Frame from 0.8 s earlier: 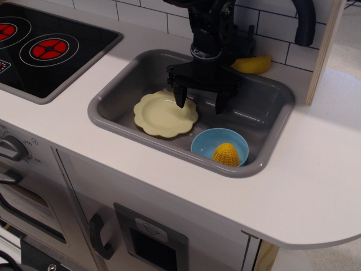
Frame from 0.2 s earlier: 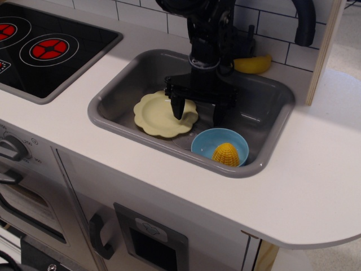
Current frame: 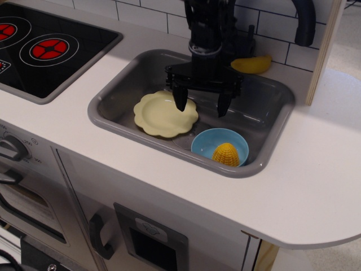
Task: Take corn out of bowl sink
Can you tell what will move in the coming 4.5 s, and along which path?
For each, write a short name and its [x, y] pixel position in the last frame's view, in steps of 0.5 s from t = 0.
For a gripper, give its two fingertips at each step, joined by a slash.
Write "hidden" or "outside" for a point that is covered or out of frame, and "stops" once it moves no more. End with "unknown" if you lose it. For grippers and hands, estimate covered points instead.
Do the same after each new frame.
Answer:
yellow toy corn: [226, 156] [226, 156] [226, 156] [226, 156] [226, 156] [226, 156] [218, 153] [198, 146] [178, 138] [161, 132]
black robot gripper: [182, 111]/[221, 117] [192, 128]/[235, 133] [199, 141]/[244, 147] [201, 148]/[245, 155] [202, 155]/[246, 164] [209, 155]/[242, 160] [205, 151]/[230, 154] [185, 142]/[209, 145] [164, 134]/[187, 136] [147, 126]/[170, 129]

